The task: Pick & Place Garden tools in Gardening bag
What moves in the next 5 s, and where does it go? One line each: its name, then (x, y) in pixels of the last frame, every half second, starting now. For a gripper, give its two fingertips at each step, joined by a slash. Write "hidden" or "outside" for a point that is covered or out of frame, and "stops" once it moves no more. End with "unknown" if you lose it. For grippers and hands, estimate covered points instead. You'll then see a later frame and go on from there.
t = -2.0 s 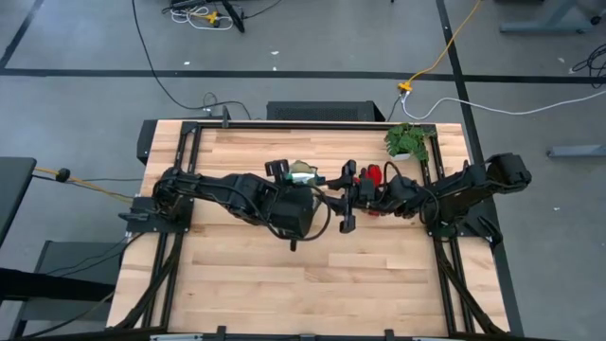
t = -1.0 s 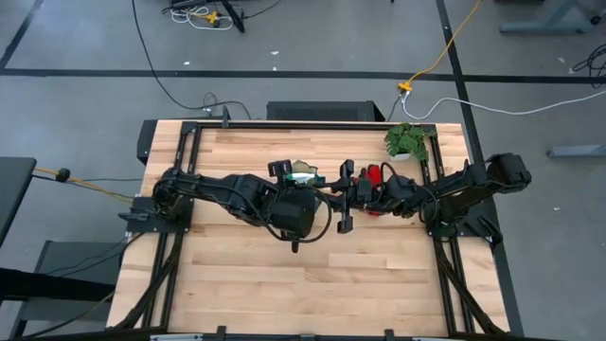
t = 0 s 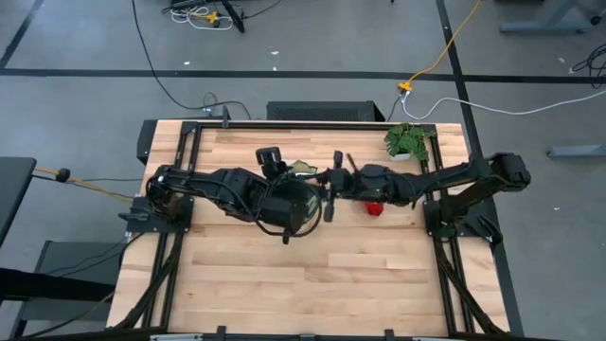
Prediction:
robot's right gripper: (301, 184)/(302, 180) (304, 185)/(305, 181) (309, 188)/(309, 185) (311, 193)/(311, 190) (305, 200)/(306, 196) (304, 200)/(305, 197) (301, 203)/(302, 193) (299, 196)/(302, 183) (302, 187)/(306, 175) (328, 181)/(333, 170) (368, 193)/(374, 182)

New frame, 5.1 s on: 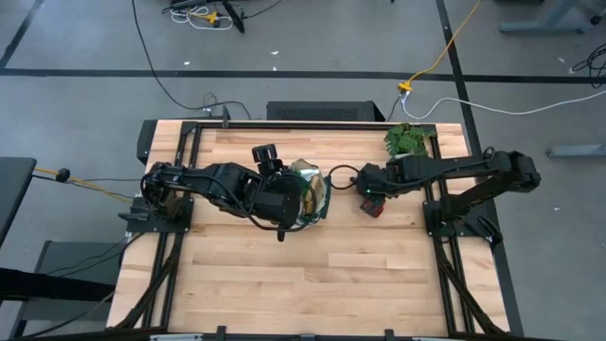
red and black gloves: (371, 189) (371, 189) (371, 189) (371, 189) (371, 189) (371, 189) (372, 188) (372, 188) (363, 181) (348, 163) (333, 160)
robot's right gripper: (371, 194)/(377, 184) (372, 200)/(379, 191) (365, 208)/(374, 201) (364, 208)/(371, 201) (370, 203)/(378, 196) (369, 206)/(377, 199) (370, 206)/(379, 201) (373, 205)/(374, 205) (363, 198)/(363, 197) (358, 176)/(358, 175) (341, 177)/(341, 177)

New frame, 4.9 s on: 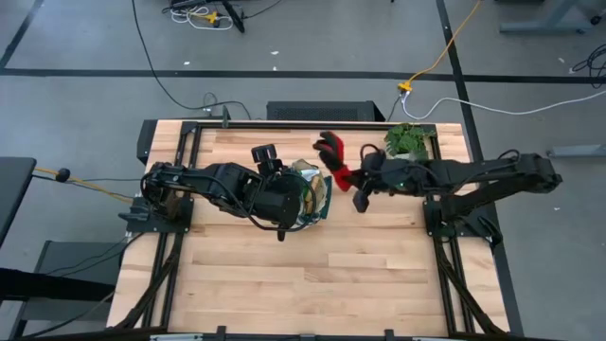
red and black gloves: (334, 159) (329, 163) (323, 167) (322, 167) (317, 169) (313, 171) (311, 171) (310, 171) (308, 172) (298, 175) (291, 178)
robot's left gripper: (289, 167)/(293, 181) (289, 167)/(293, 180) (287, 160)/(292, 173) (289, 168)/(292, 180) (296, 172)/(298, 183) (303, 171)/(305, 182) (305, 173)/(307, 184) (301, 168)/(304, 179) (281, 177)/(285, 188) (271, 182)/(277, 191) (259, 181)/(266, 189)
robot's right gripper: (344, 175)/(345, 174) (332, 187)/(333, 186) (330, 188)/(330, 187) (328, 188)/(328, 187) (325, 189)/(325, 188) (315, 191)/(316, 190) (315, 193)/(315, 191) (316, 191)/(316, 190) (315, 191)/(315, 190) (304, 194)/(304, 193) (295, 199)/(296, 197)

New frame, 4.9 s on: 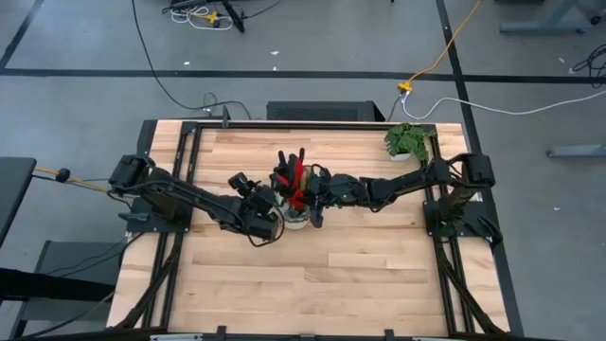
red and black gloves: (291, 178) (292, 177) (294, 177) (292, 177) (292, 176) (294, 177) (299, 178) stops
robot's left gripper: (261, 181)/(268, 190) (261, 179)/(269, 187) (268, 170)/(276, 178) (267, 165)/(276, 173) (269, 167)/(277, 175) (273, 164)/(281, 173) (281, 161)/(289, 170) (288, 159)/(296, 169) (287, 159)/(295, 169) (263, 164)/(271, 173) (245, 179)/(253, 188)
robot's right gripper: (296, 199)/(296, 197) (300, 195)/(300, 193) (301, 198)/(302, 194) (298, 200)/(301, 190) (301, 200)/(303, 189) (301, 202)/(304, 187) (305, 198)/(309, 178) (310, 194)/(315, 175) (314, 195)/(319, 176) (334, 200)/(339, 181) (339, 207)/(344, 188)

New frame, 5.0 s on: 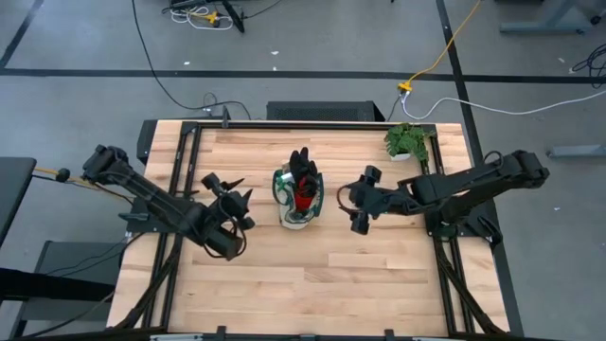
robot's left gripper: (245, 179)/(253, 188) (237, 185)/(242, 190) (249, 176)/(251, 179) (257, 193)/(258, 196) (256, 200)/(256, 203) (256, 199)/(256, 202) (245, 187)/(244, 190) (206, 170)/(205, 173) stops
robot's right gripper: (339, 207)/(344, 188) (359, 208)/(365, 190) (370, 203)/(375, 186) (378, 201)/(382, 184) (377, 210)/(378, 193) (377, 213)/(377, 196) (386, 205)/(385, 188) (388, 189)/(389, 174) (387, 182)/(390, 167) stops

